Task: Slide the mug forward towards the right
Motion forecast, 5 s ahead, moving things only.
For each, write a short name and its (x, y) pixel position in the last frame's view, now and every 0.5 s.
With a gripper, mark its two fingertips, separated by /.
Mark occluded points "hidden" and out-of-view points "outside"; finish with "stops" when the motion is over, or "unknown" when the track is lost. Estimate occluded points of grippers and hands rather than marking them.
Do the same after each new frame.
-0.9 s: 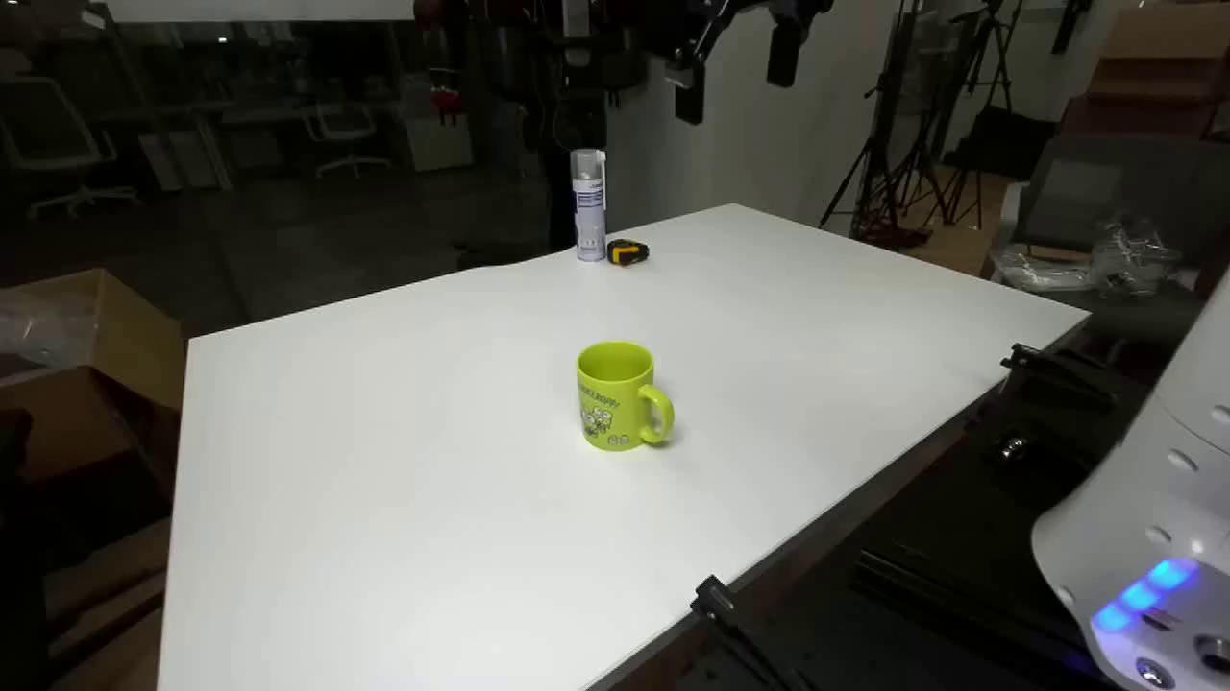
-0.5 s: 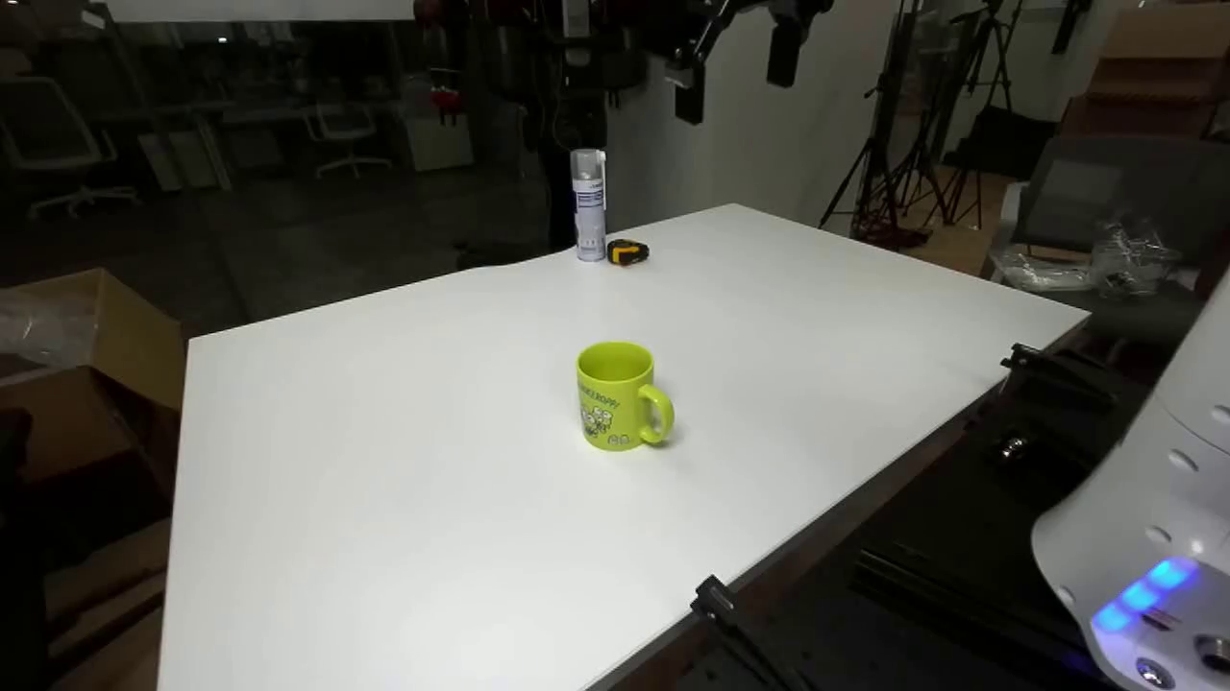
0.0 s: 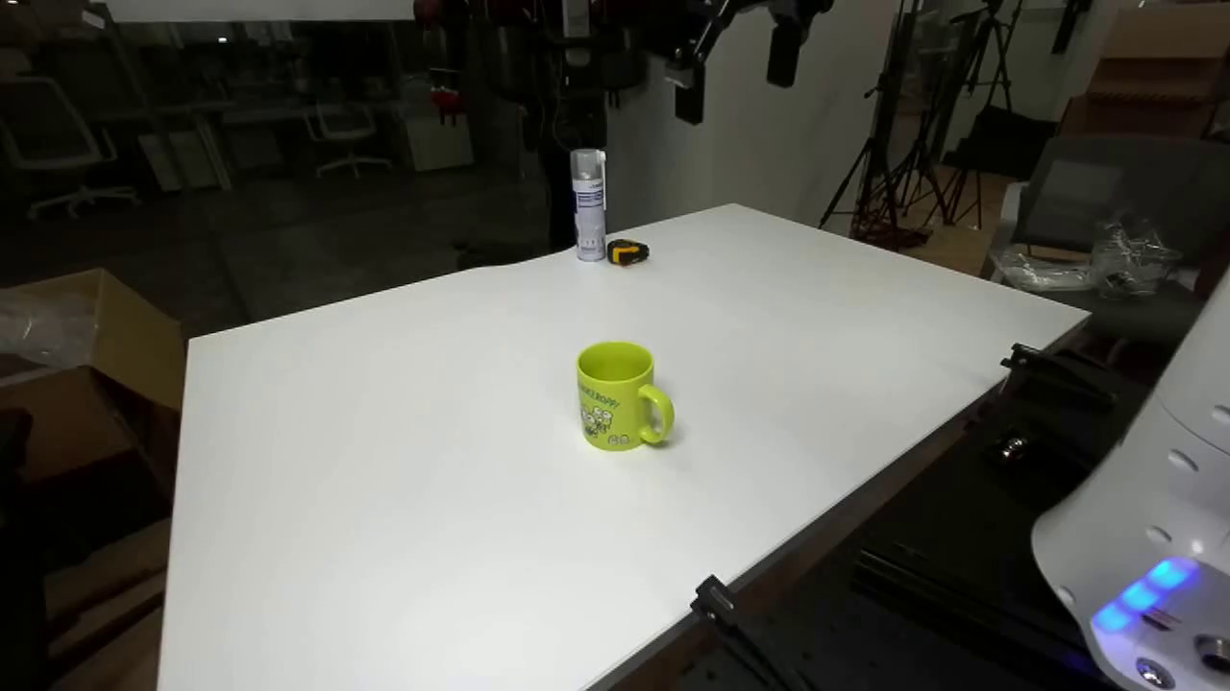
gripper: (772, 85)/(688, 118) (716, 100)/(641, 120) (684, 170)/(621, 181) (731, 189)/(667, 209) (746, 231)/(684, 253) (730, 246)/(671, 271) (676, 298)/(623, 327) (669, 308)/(618, 338) (663, 326)/(614, 359) (663, 343)/(623, 372) (652, 360)/(637, 372)

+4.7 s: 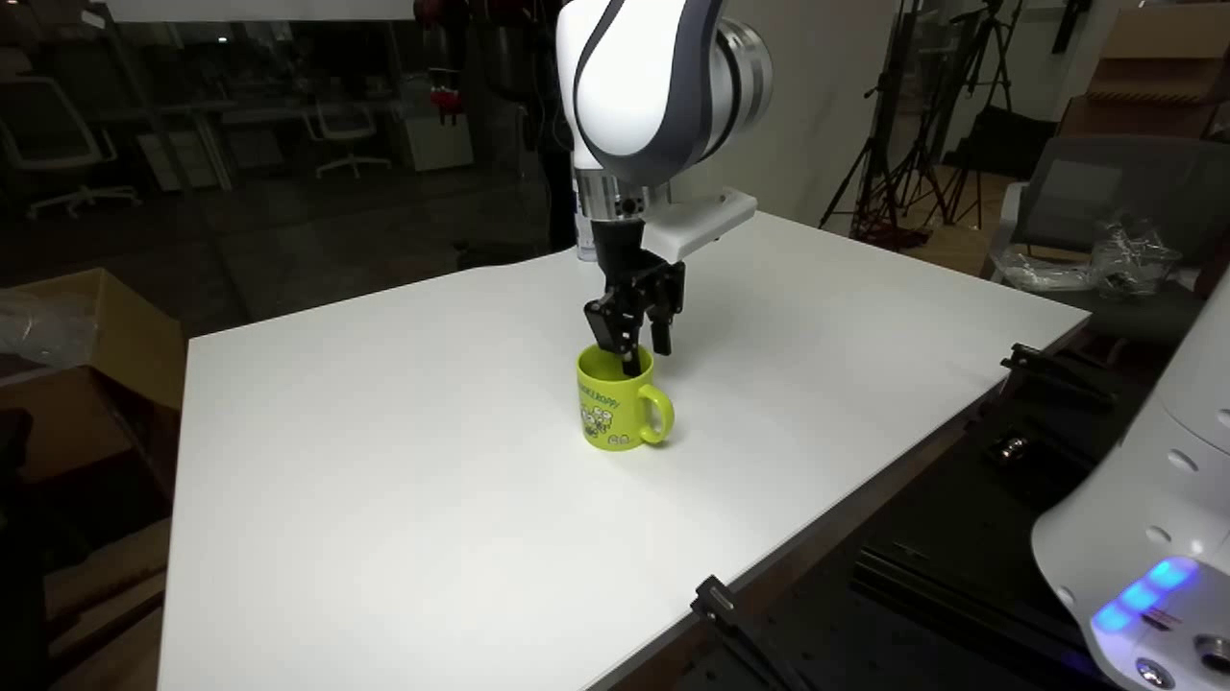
lime green mug: (621, 395) (623, 398) (626, 401) (627, 401) (631, 397) (655, 363) (676, 337) (674, 327) (671, 317) stops
gripper: (659, 352)/(631, 373) (644, 364)/(639, 368) (642, 363)/(637, 367) (640, 363)/(636, 367) (645, 362)/(640, 365) (677, 333)/(671, 335) (702, 313)/(696, 315) (698, 297)/(692, 298) (697, 295)/(691, 296) (700, 297)/(694, 298) (717, 295)/(682, 299)

